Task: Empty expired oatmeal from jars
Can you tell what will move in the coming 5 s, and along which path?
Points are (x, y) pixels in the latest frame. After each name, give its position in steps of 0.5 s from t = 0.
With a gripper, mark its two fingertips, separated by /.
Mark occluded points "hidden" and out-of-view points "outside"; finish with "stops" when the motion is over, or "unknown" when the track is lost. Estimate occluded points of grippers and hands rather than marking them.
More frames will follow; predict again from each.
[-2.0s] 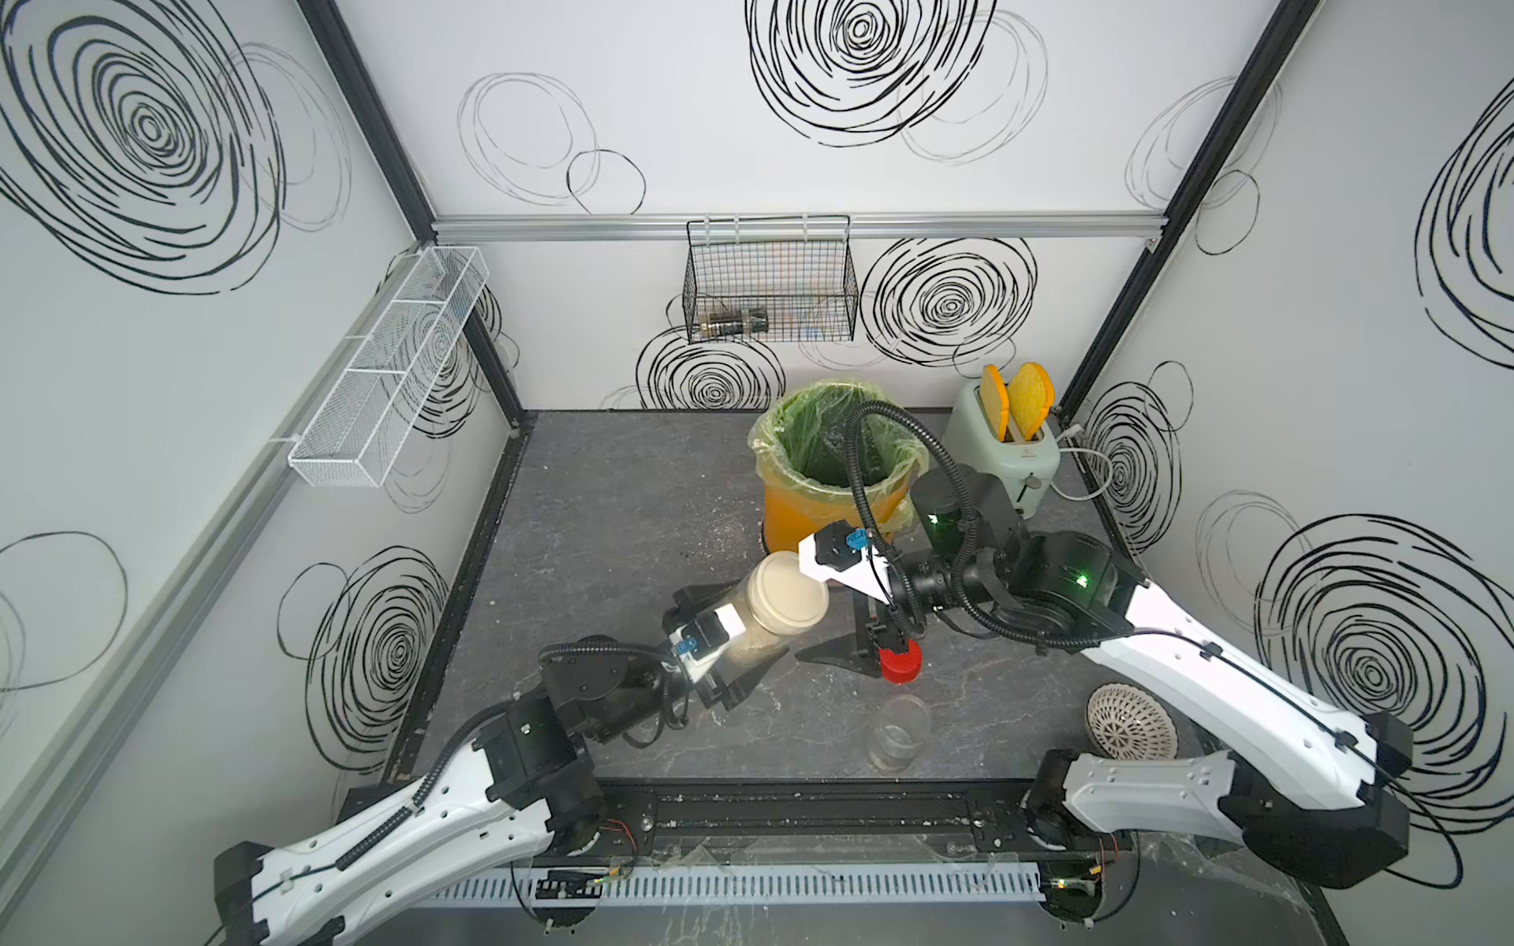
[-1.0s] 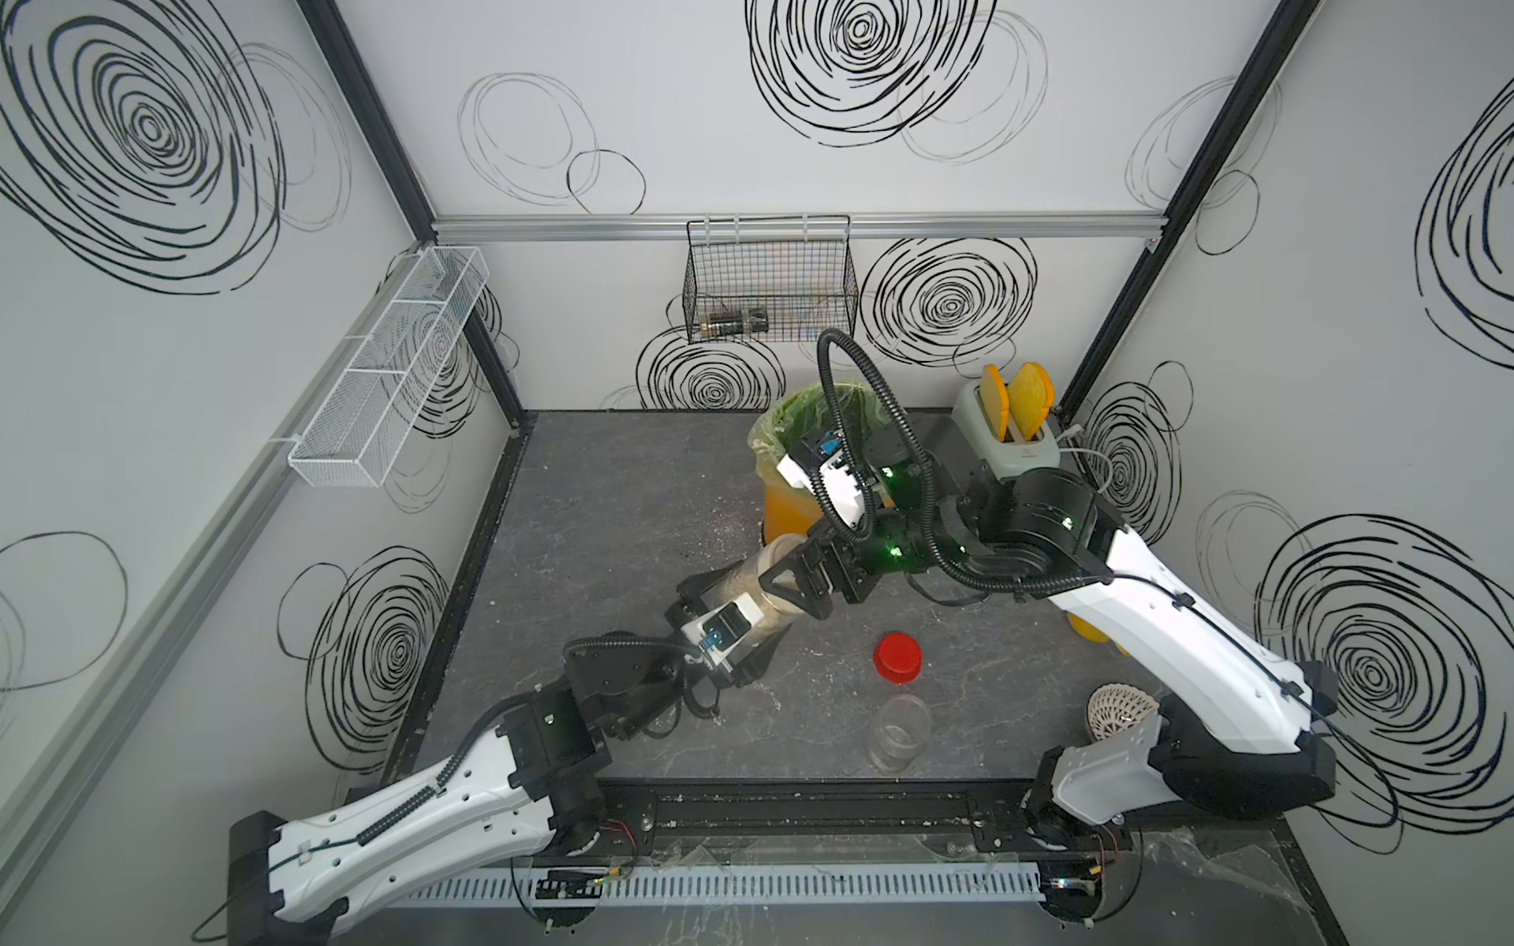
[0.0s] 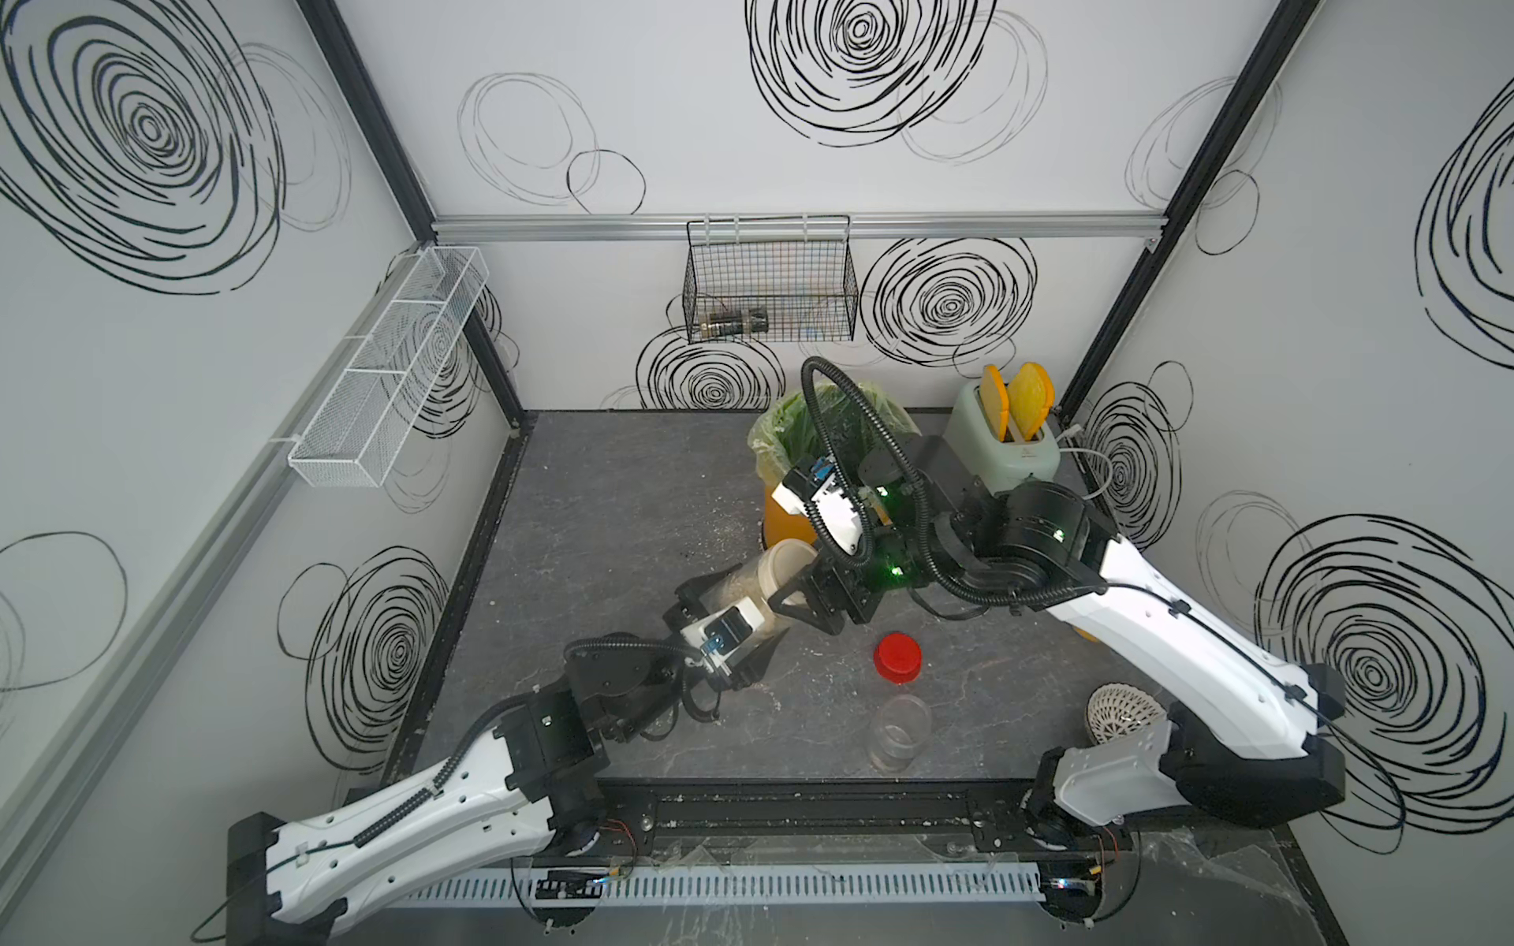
clear jar with oatmeal: (759, 598) (757, 613) (704, 587) (675, 582) (678, 585) (683, 586) (689, 587) (710, 593) (741, 610) (753, 618) (760, 620)
beige jar lid: (790, 572) (828, 622) (823, 614) (797, 646) (804, 671) (809, 675) stops
robot's left gripper: (743, 567)/(785, 624) (750, 583)/(787, 646) (679, 556)/(733, 604) (656, 562)/(713, 604) (655, 564)/(712, 605) (662, 567)/(717, 609) (668, 567)/(722, 608) (702, 572)/(749, 619) (737, 585)/(774, 645) (750, 593)/(784, 657) (750, 596)/(784, 660)
robot's right gripper: (773, 604)/(805, 560) (831, 681)/(825, 601) (803, 644)/(824, 586) (777, 677)/(809, 637) (785, 694)/(818, 658) (794, 692)/(830, 656) (794, 688)/(834, 649) (827, 666)/(843, 585) (763, 673)/(766, 587) (733, 669)/(736, 581) (730, 660)/(732, 588)

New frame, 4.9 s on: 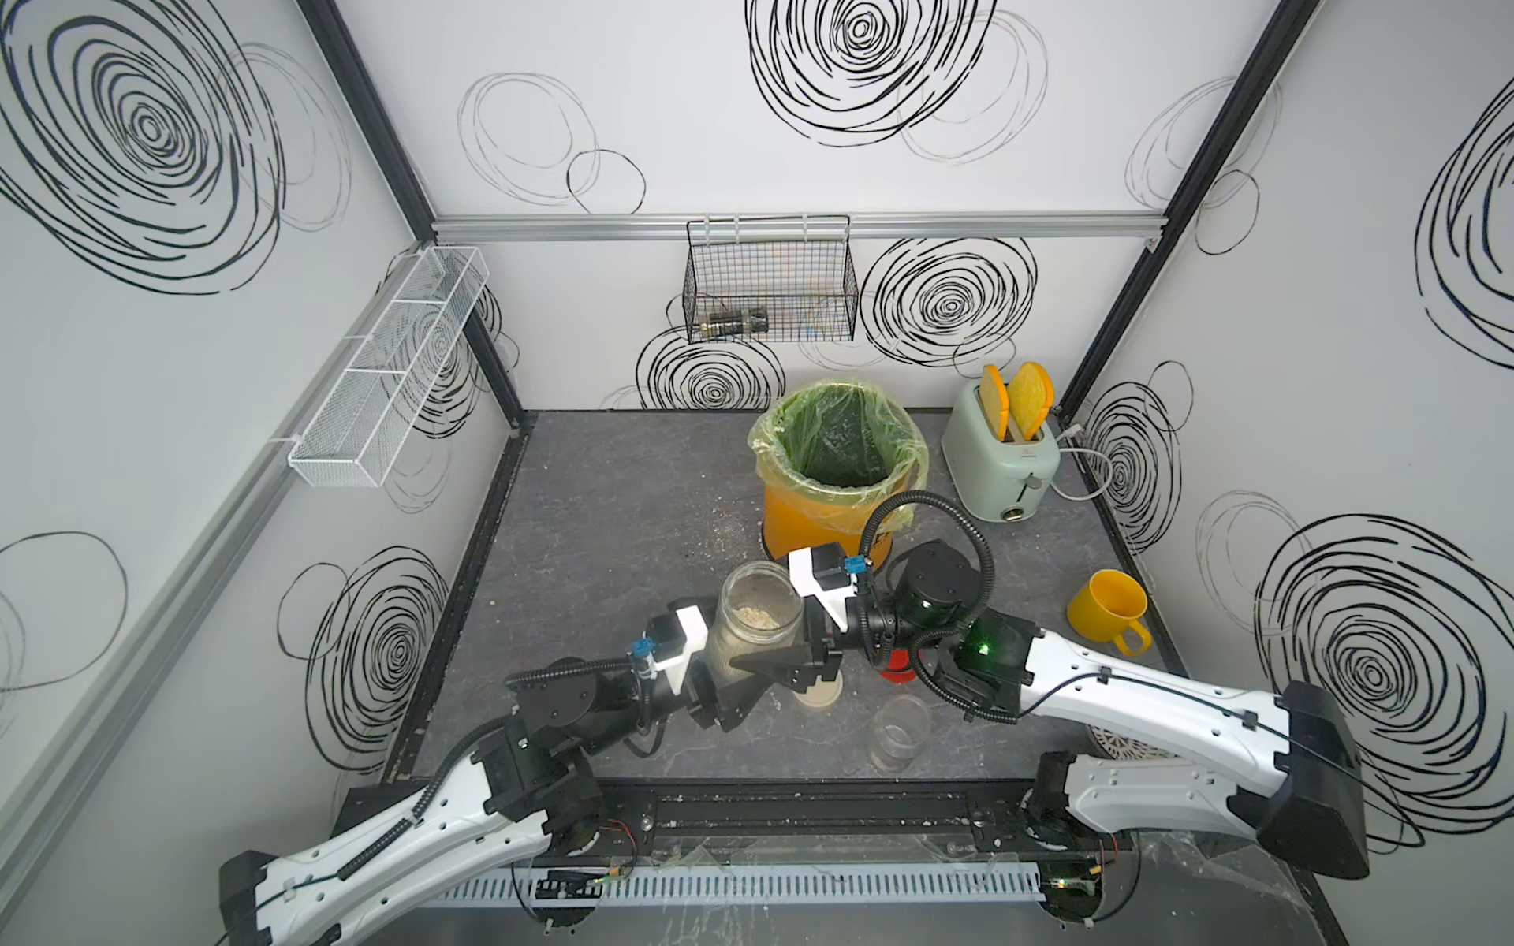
clear jar with oatmeal: (757, 624) (778, 594) (743, 634) (727, 665) (718, 678) stops
robot's left gripper: (750, 595)/(785, 660) (686, 575)/(740, 631) (632, 556)/(701, 578) (620, 552)/(681, 553) (626, 557)/(685, 556) (634, 564)/(692, 565) (644, 580)/(706, 582) (647, 623)/(705, 619) (677, 669)/(717, 670) (691, 669)/(713, 671) (691, 670)/(700, 671)
robot's right gripper: (730, 660)/(731, 587) (746, 616)/(763, 562) (721, 676)/(739, 621) (708, 701)/(721, 645) (699, 715)/(707, 657) (693, 716)/(702, 646) (704, 688)/(721, 613) (777, 643)/(818, 581) (790, 641)/(832, 581) stops

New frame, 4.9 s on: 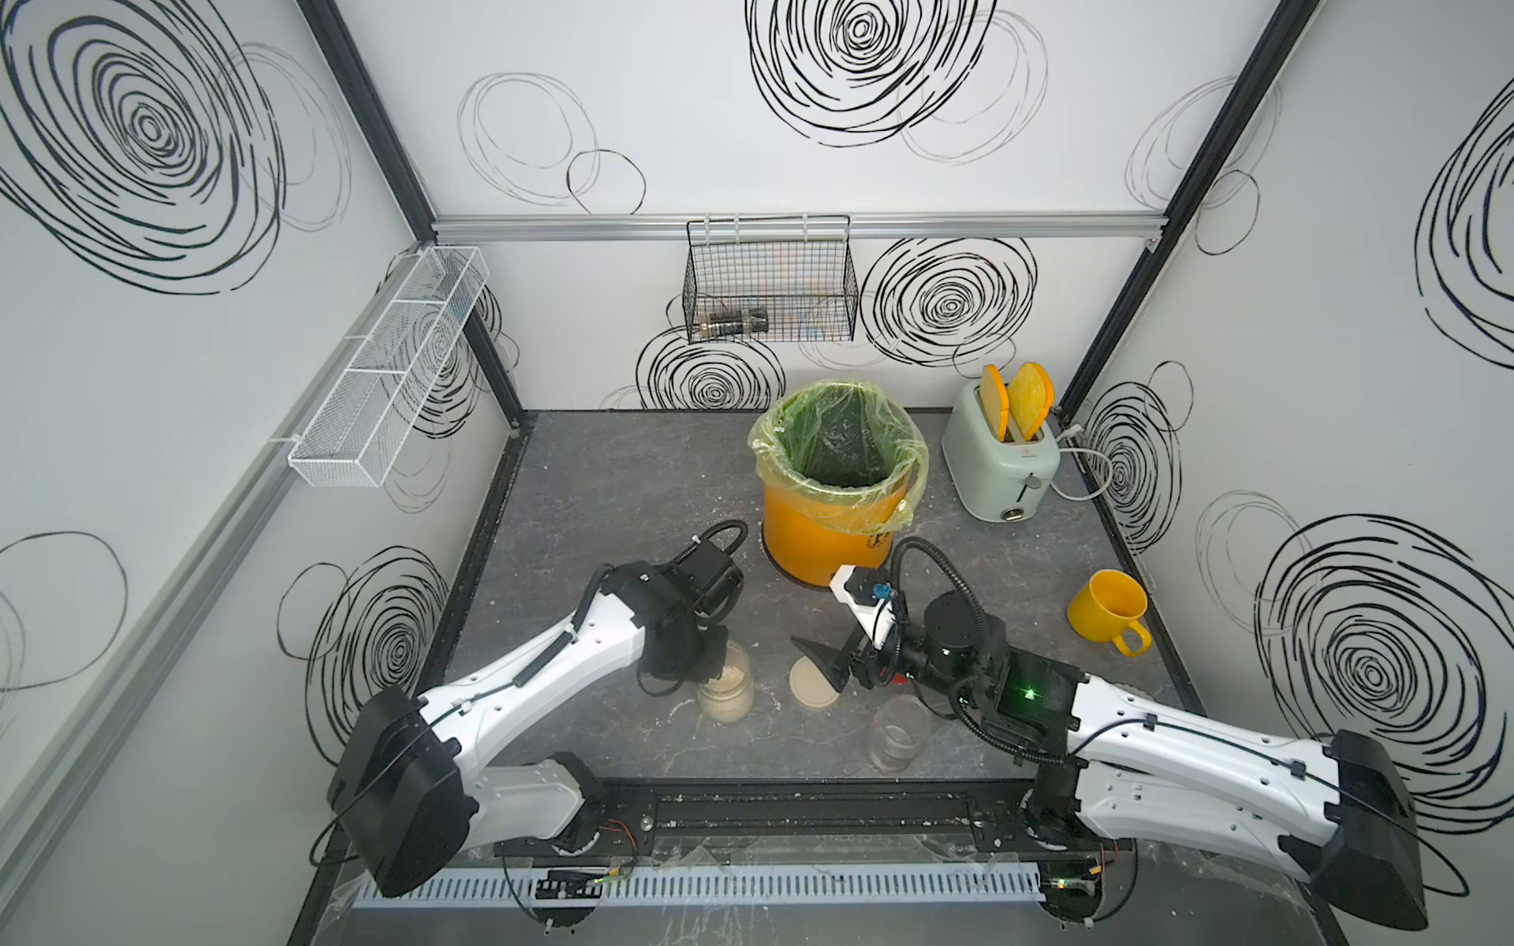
clear jar with oatmeal: (726, 681) (729, 676) (755, 634) (765, 631) (771, 629) (769, 627) (771, 627) (772, 626) (777, 621) stops
robot's left gripper: (692, 670)/(706, 671) (690, 671)/(697, 671) (710, 633)/(717, 633) (720, 631)/(727, 630) (723, 629)/(730, 627) (724, 628)/(731, 627) (724, 629)/(730, 628) (724, 629)/(730, 628) (734, 624)/(740, 623) stops
robot's right gripper: (793, 638)/(832, 579) (801, 671)/(829, 598) (797, 704)/(809, 622) (779, 675)/(792, 599) (770, 665)/(781, 598) (770, 663)/(781, 598) (768, 666)/(779, 597) (768, 663)/(779, 599) (772, 671)/(786, 592) (764, 661)/(781, 585) (778, 647)/(794, 584)

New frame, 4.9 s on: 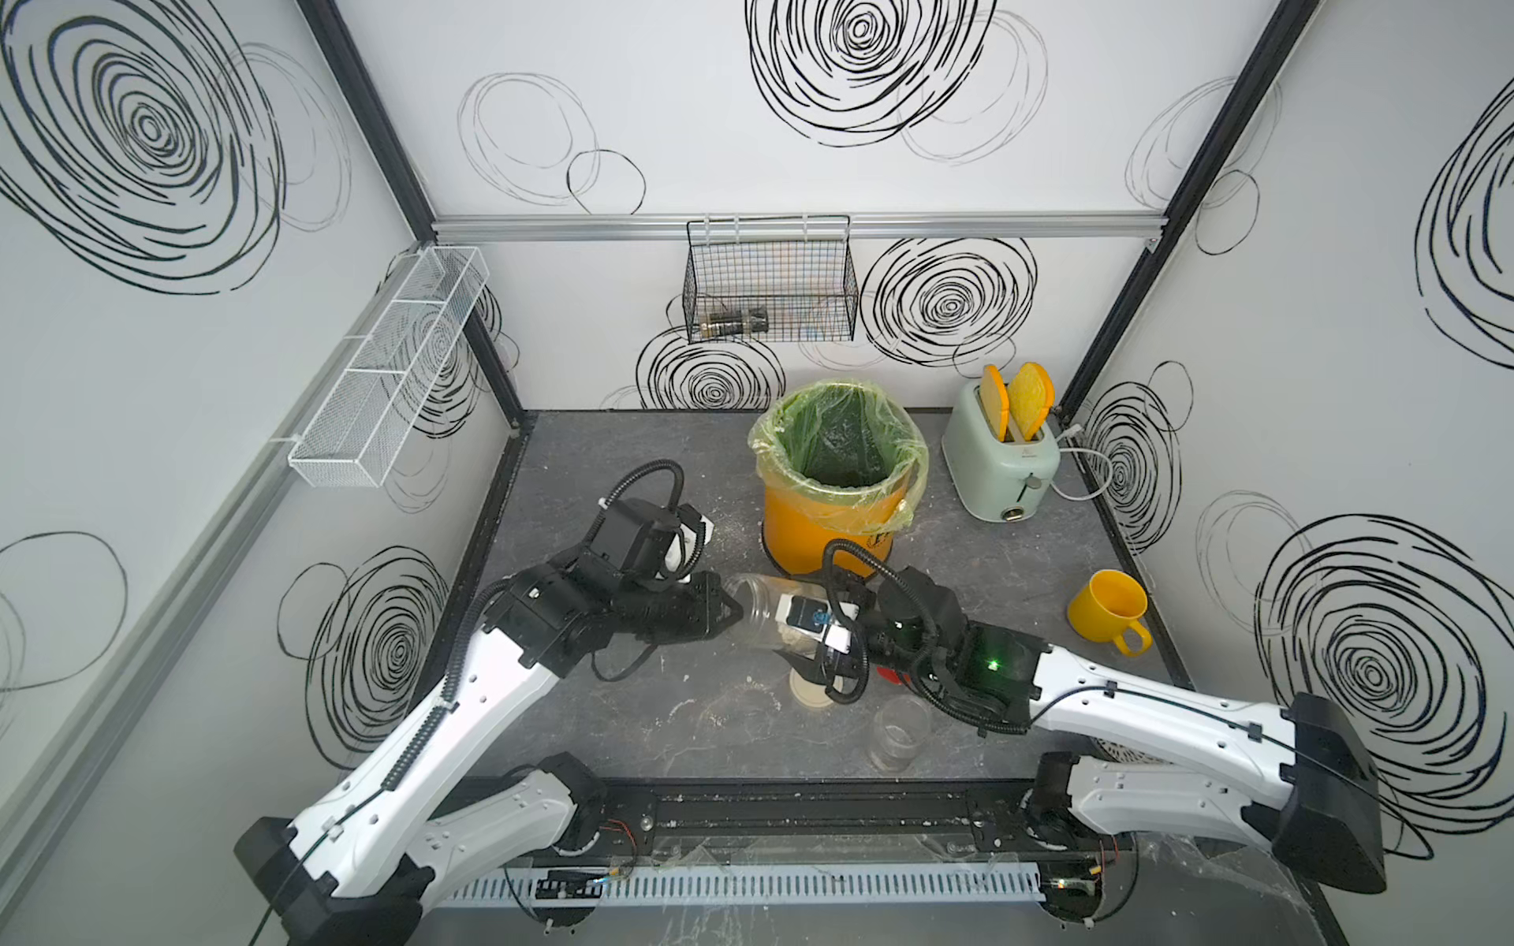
clear jar with oatmeal: (781, 615) (782, 616) (785, 617) (814, 561) (877, 454) (902, 438) (902, 441) (906, 430) (903, 420) (890, 421) (880, 422)
robot's left gripper: (735, 615)/(742, 614) (738, 613)/(747, 611) (726, 583)/(759, 577) (689, 532)/(726, 525) (692, 556)/(728, 551) (706, 559)/(740, 556) (707, 569)/(741, 566) (710, 576)/(743, 573) (714, 578)/(746, 574) stops
robot's right gripper: (774, 648)/(793, 580) (781, 653)/(797, 588) (790, 656)/(808, 592) (808, 619)/(834, 555) (888, 485)/(937, 438) (917, 478)/(950, 424) (931, 468)/(943, 412) (939, 431)/(934, 381) (942, 413)/(925, 370) (924, 415)/(902, 379) (909, 408)/(887, 373)

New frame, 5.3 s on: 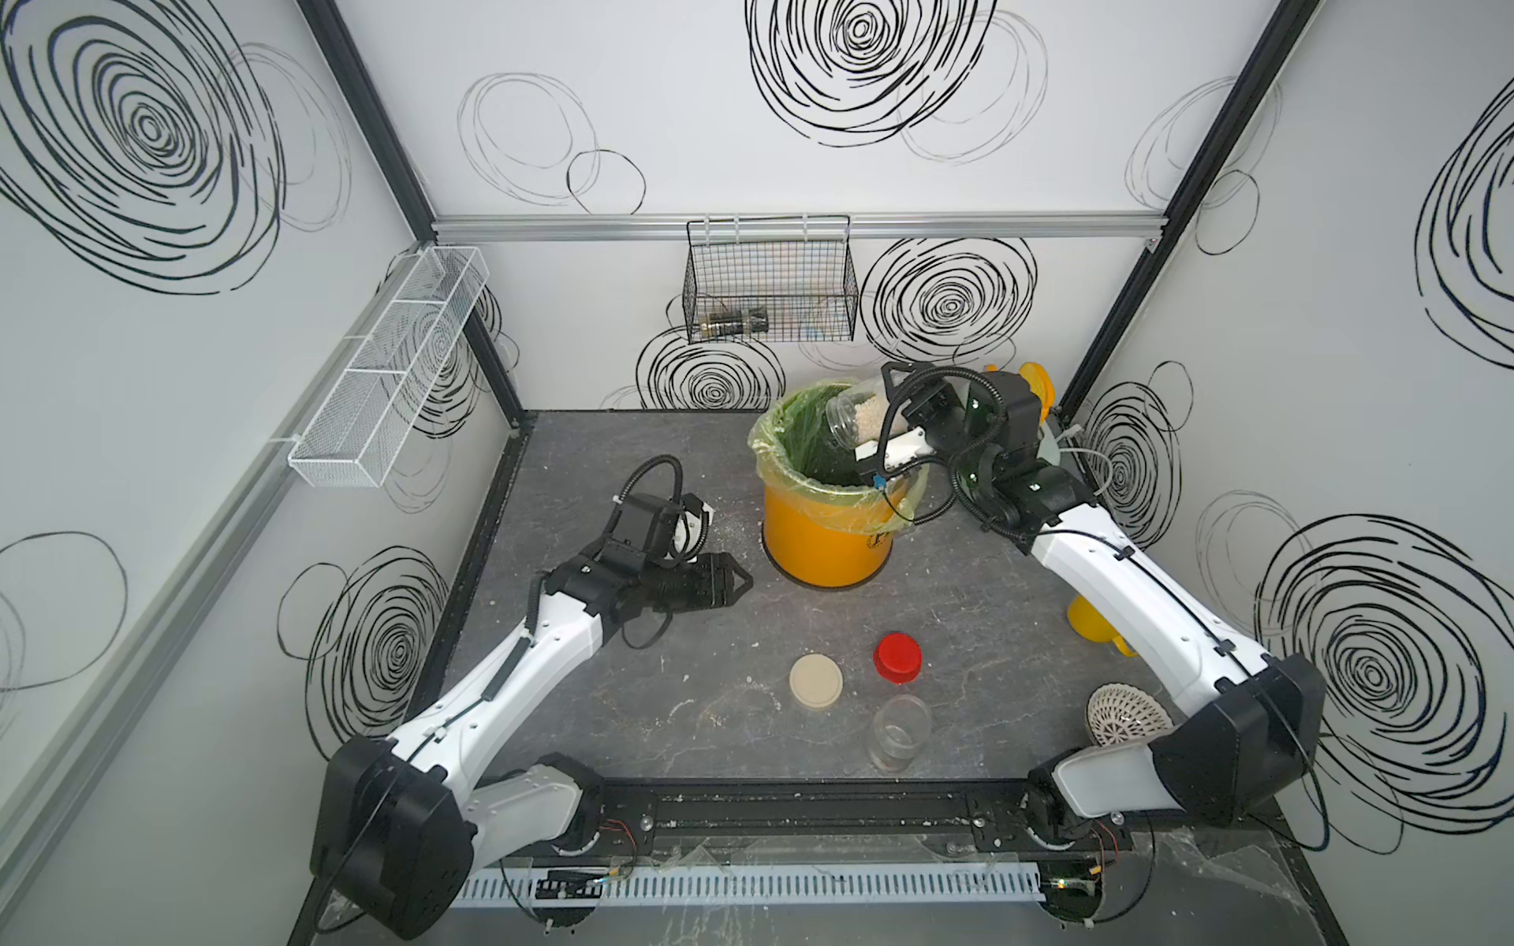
clear jar with oatmeal: (878, 421) (876, 432) (873, 434) (871, 424) (861, 428) (885, 410) (895, 405) (910, 399) (917, 407) (906, 432) (893, 444)
robot's left gripper: (721, 588)/(752, 584) (723, 591)/(754, 586) (720, 585)/(751, 579) (722, 580)/(754, 575) (721, 578)/(752, 573) (725, 570)/(756, 565) (728, 559)/(759, 554) (732, 545)/(766, 542) (789, 474)/(844, 506) (837, 436)/(883, 480) (869, 431)/(911, 472)
robot's right gripper: (911, 403)/(888, 366) (913, 416)/(888, 379) (904, 430)/(878, 394) (907, 403)/(883, 366) (891, 418)/(867, 383) (908, 408)/(897, 365) (910, 414)/(913, 364) (917, 408)/(939, 350) (900, 432)/(937, 380) (881, 471)/(914, 420) (865, 481)/(896, 427)

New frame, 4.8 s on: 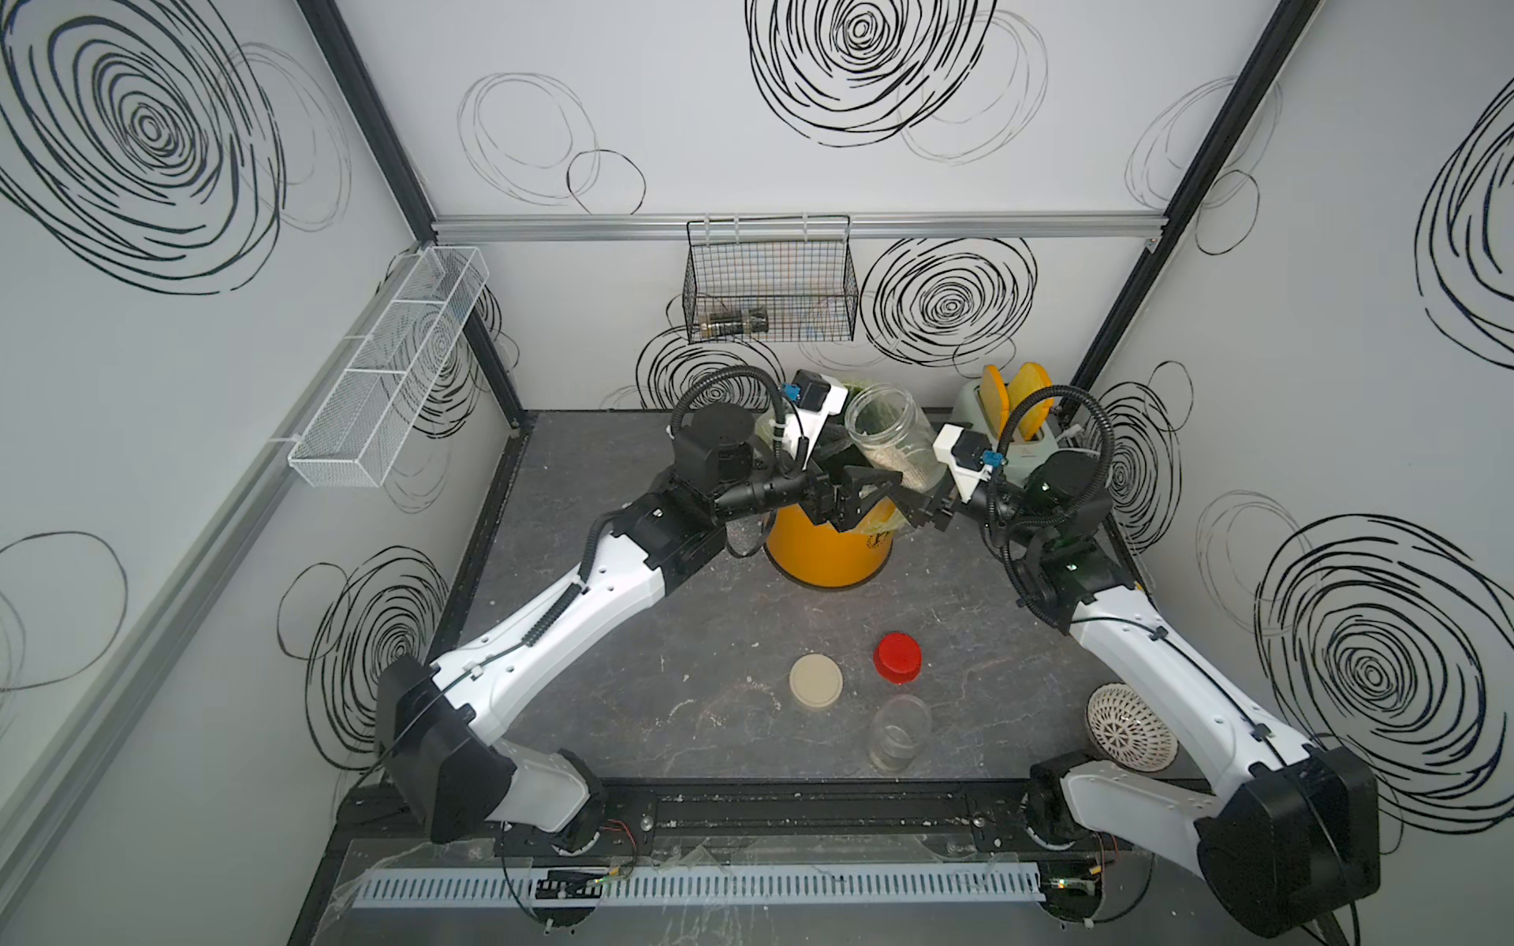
robot's left gripper: (861, 436)/(902, 479) (878, 421)/(920, 460) (877, 418)/(916, 446) (876, 429)/(919, 444) (857, 419)/(903, 422) (862, 420)/(902, 412) (869, 406)/(903, 394) (879, 409)/(912, 398) stops
robot's right gripper: (873, 477)/(905, 425) (860, 483)/(890, 429) (859, 480)/(890, 428) (861, 488)/(898, 424) (908, 492)/(940, 442) (957, 461)/(943, 456) (943, 452)/(915, 444) (928, 441)/(903, 431) stops

